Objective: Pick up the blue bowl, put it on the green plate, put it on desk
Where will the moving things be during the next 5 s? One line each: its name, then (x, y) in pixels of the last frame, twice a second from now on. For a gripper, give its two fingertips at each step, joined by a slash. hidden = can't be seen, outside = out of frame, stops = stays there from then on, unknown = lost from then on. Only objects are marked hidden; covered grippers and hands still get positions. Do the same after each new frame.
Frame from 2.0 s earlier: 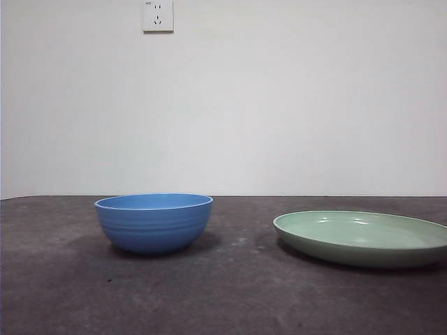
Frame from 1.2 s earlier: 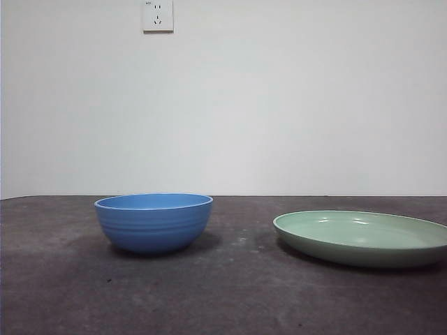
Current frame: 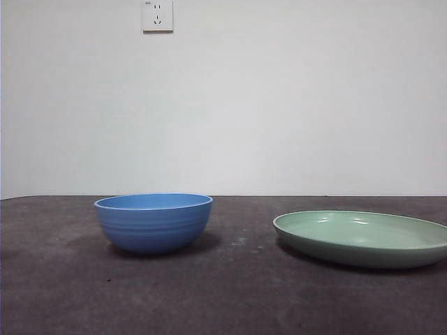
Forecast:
left gripper: outside outside (26, 8)/(31, 3) (21, 25)/(45, 0) (12, 45)/(56, 0) (32, 38)/(76, 1) (66, 93)/(114, 61) (80, 165)/(131, 150) (89, 211)/(135, 203) (100, 214)/(122, 211) (109, 205)/(116, 204)

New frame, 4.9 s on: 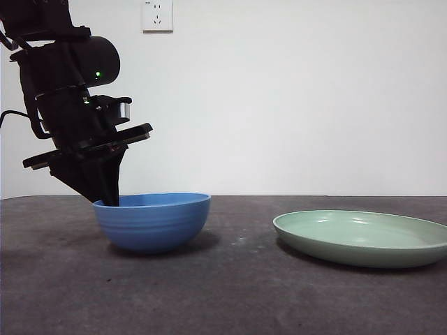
blue bowl: (152, 222) (163, 187) (232, 110) (300, 130) (337, 185) (344, 204) (353, 214) (359, 218) stops
left gripper: (107, 212)/(115, 211) (116, 177)/(124, 176) (180, 111)/(187, 108) (247, 133)/(254, 131) (284, 182)/(291, 180) (291, 199)/(298, 197) (296, 209)/(306, 207) (288, 208)/(318, 203) (279, 163)/(313, 154) (231, 54)/(263, 38) outside

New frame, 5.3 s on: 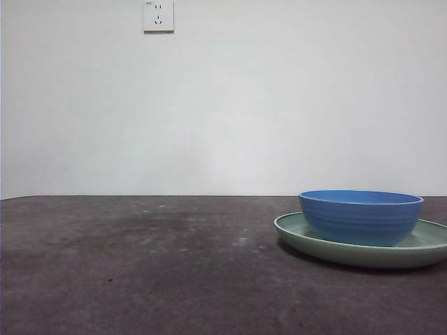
blue bowl: (360, 218) (360, 218) (360, 218) (360, 218) (360, 218) (360, 218) (360, 218) (360, 218) (351, 208) (316, 166) (245, 162)
green plate: (364, 239) (364, 239) (364, 239) (364, 239) (364, 239) (364, 239) (364, 239) (364, 239) (360, 231) (323, 186) (249, 184)
right gripper: outside outside outside outside outside (440, 187)/(446, 197) (423, 227)/(446, 236) (433, 232)/(444, 237) (424, 207)/(433, 211) (388, 168)/(396, 171) (318, 166)/(324, 169)

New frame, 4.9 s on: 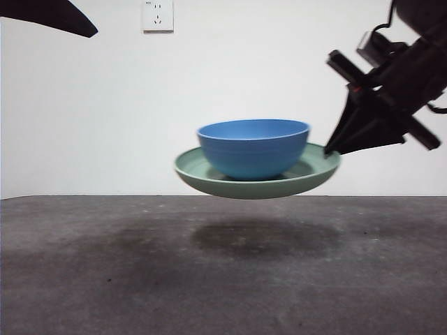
blue bowl: (254, 149) (221, 202) (223, 216) stops
green plate: (257, 171) (224, 225) (225, 237) stops
left gripper: (94, 35)/(105, 0) (93, 36)/(105, 0) (93, 36)/(105, 0) (93, 36)/(105, 0) (93, 36)/(105, 0) (93, 36)/(105, 0) (93, 36)/(105, 0) (96, 26)/(105, 1) (101, 12)/(105, 2) (101, 12)/(105, 2) outside
right gripper: (325, 154)/(332, 157) (293, 206)/(302, 210) (295, 201)/(314, 211) (327, 119)/(348, 133) (376, 24)/(397, 47) outside outside outside outside outside outside

